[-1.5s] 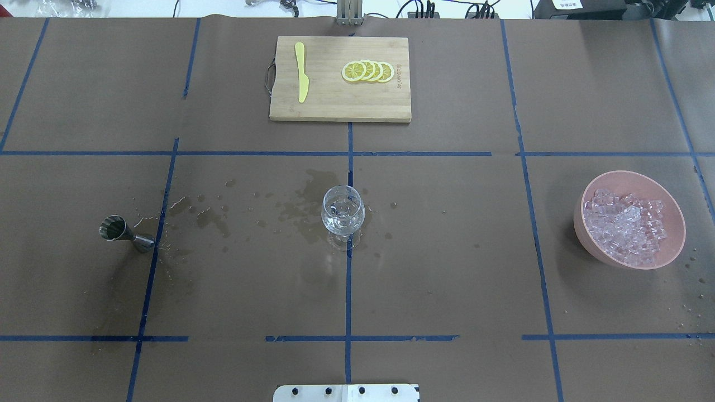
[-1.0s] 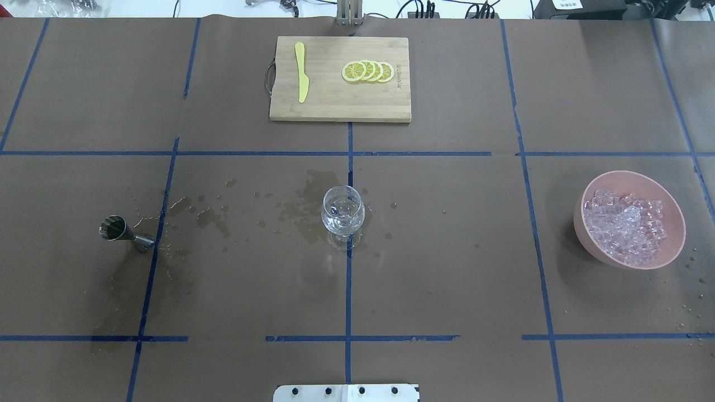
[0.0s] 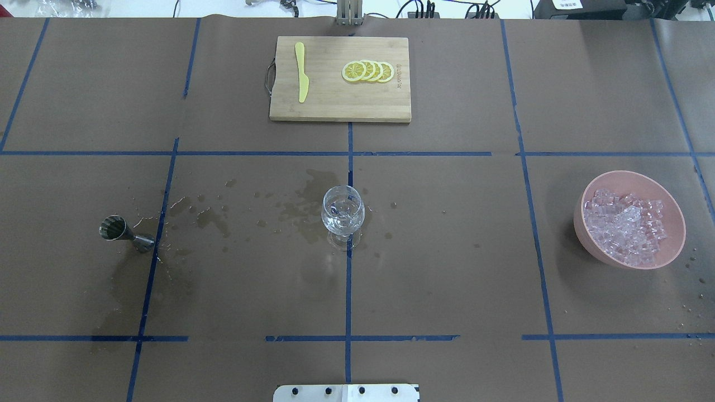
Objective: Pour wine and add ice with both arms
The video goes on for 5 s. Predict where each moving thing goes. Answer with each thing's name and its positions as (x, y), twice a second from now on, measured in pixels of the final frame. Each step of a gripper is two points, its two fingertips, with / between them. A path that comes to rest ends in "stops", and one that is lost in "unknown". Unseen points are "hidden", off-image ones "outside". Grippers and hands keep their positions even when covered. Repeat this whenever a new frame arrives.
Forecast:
robot's left gripper: outside (5, 177)/(54, 174) (56, 229)/(105, 222) (75, 264)/(123, 254) (72, 267)/(121, 257) (77, 266)/(124, 258) (91, 259)/(136, 254) (103, 257)/(148, 253) (103, 245)/(148, 240) (112, 237)/(156, 232) (110, 232)/(154, 227)

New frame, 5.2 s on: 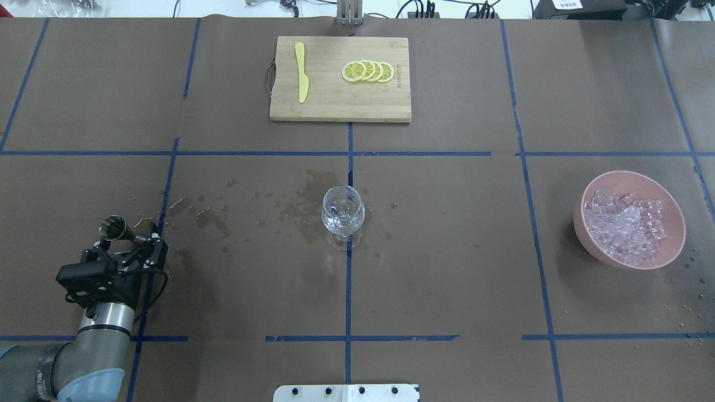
steel jigger: (127, 234) (127, 234) (127, 234) (127, 234) (127, 225) (127, 211) (129, 197) (158, 186) (187, 175) (212, 166) (226, 161)
robot's left gripper: (111, 231)/(154, 225) (120, 227)/(150, 223) (123, 225)/(146, 222) (125, 224)/(143, 221) (132, 219)/(142, 218) (133, 209)/(143, 207) (134, 186)/(145, 185) (157, 163)/(169, 162) (182, 153)/(194, 153) (221, 163)/(233, 163) (233, 156)/(245, 157)
robot's right gripper: outside outside outside outside outside outside outside outside (714, 118)/outside (678, 142)/outside (660, 161)/(705, 162)

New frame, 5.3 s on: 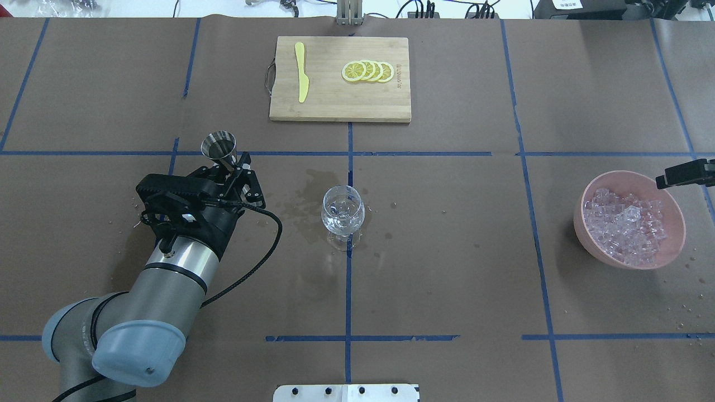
steel jigger: (228, 159) (234, 160) (264, 167) (286, 175) (289, 179) (291, 183) (294, 186) (298, 186) (293, 182) (288, 177) (284, 174)
robot's left gripper: (235, 154)/(246, 155) (238, 154)/(251, 155) (264, 160)/(277, 163) (280, 168)/(292, 173) (280, 170)/(291, 176) (281, 170)/(291, 177) (288, 173)/(295, 181) (293, 171)/(299, 179) (290, 164)/(295, 173) (286, 156)/(289, 164) (283, 152)/(286, 160)
robot's right gripper: (658, 183)/(703, 181) (643, 198)/(687, 195) (636, 201)/(681, 198) stops

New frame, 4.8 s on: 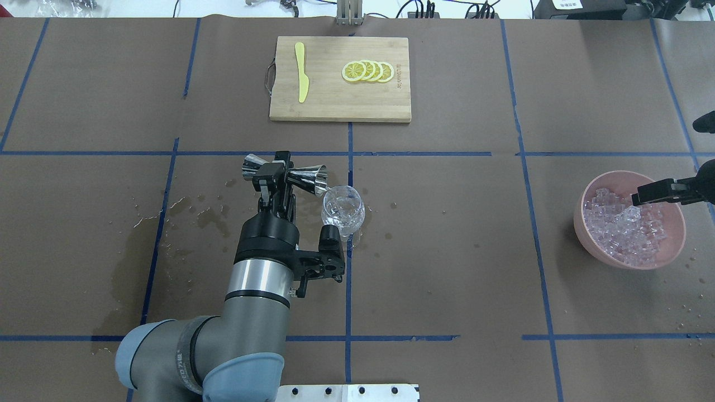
steel jigger: (285, 174) (284, 174) (286, 174) (284, 174) (281, 174) (268, 177) (244, 182) (227, 184) (210, 186) (204, 187) (199, 188)
robot's left gripper: (284, 152)/(286, 161) (282, 152)/(285, 160) (284, 152)/(287, 161) (283, 156)/(291, 163) (272, 156)/(283, 162) (269, 162)/(281, 167) (245, 167)/(257, 172) (226, 169)/(238, 174) (214, 171)/(226, 175) (203, 173)/(214, 177) (199, 174)/(211, 178)
robot's right gripper: (635, 200)/(679, 199) (635, 201)/(679, 199) (635, 201)/(679, 199) (634, 200)/(679, 199) (634, 199)/(678, 198) (635, 199)/(679, 197) (630, 200)/(675, 199) (615, 206)/(658, 206) (614, 210)/(656, 211) (614, 212)/(648, 212) (612, 211)/(641, 211)

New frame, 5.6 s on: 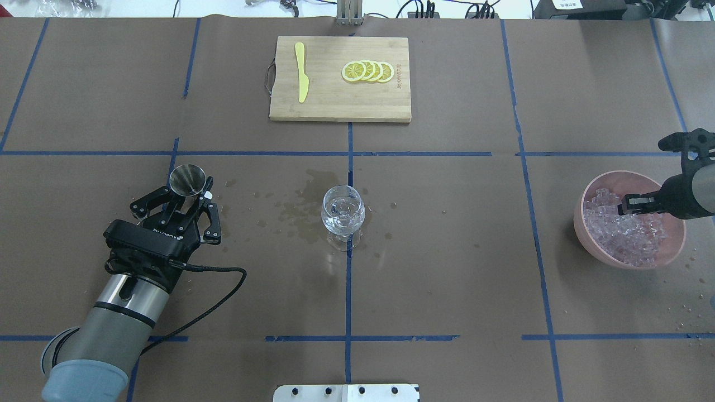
steel jigger: (193, 190) (175, 193) (156, 197) (138, 203) (125, 210) (120, 215) (120, 219) (120, 222) (123, 224) (128, 227) (130, 228)
clear ice cube: (627, 213) (633, 202) (640, 190) (642, 180) (631, 171) (611, 160) (587, 147) (571, 140) (562, 140) (557, 142) (551, 144)
robot's left gripper: (199, 174)/(211, 178) (199, 174)/(211, 179) (178, 181)/(190, 185) (148, 191)/(159, 193) (131, 197)/(141, 199) (128, 204)/(138, 205) (127, 208)/(137, 208) (127, 210)/(137, 211) (128, 211)/(139, 212) (124, 212)/(144, 213) (121, 215)/(152, 217)
robot's right gripper: (619, 210)/(630, 210) (623, 200)/(633, 201) (634, 185)/(643, 185) (636, 173)/(646, 174) (625, 162)/(635, 162) (608, 156)/(617, 156) (579, 139)/(587, 141) (562, 131)/(571, 133) (553, 131)/(562, 133) (548, 134)/(557, 136) (544, 135)/(552, 137)

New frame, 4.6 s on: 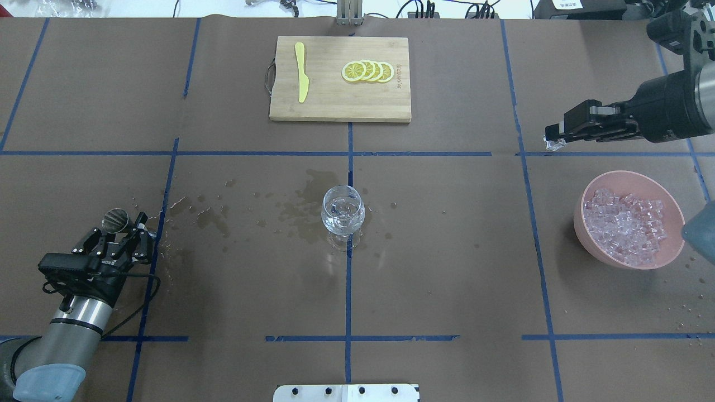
clear ice cube: (555, 143) (550, 144) (545, 144) (538, 146) (528, 148) (489, 147) (449, 154) (413, 179) (381, 195) (355, 203) (350, 204)
robot's left gripper: (124, 212)/(145, 214) (121, 217)/(157, 220) (107, 228)/(149, 235) (104, 239)/(145, 248) (96, 252)/(136, 263) (76, 268)/(117, 281) (72, 293)/(114, 305) (69, 315)/(113, 327) (72, 323)/(116, 335) stops
robot's right gripper: (546, 134)/(555, 136) (542, 135)/(551, 137) (537, 135)/(546, 137) (530, 137)/(539, 139) (521, 140)/(530, 142) (480, 132)/(489, 135) (438, 143)/(448, 146) (404, 170)/(414, 172) (370, 188)/(381, 189) (348, 195)/(359, 197) (343, 194)/(355, 195)

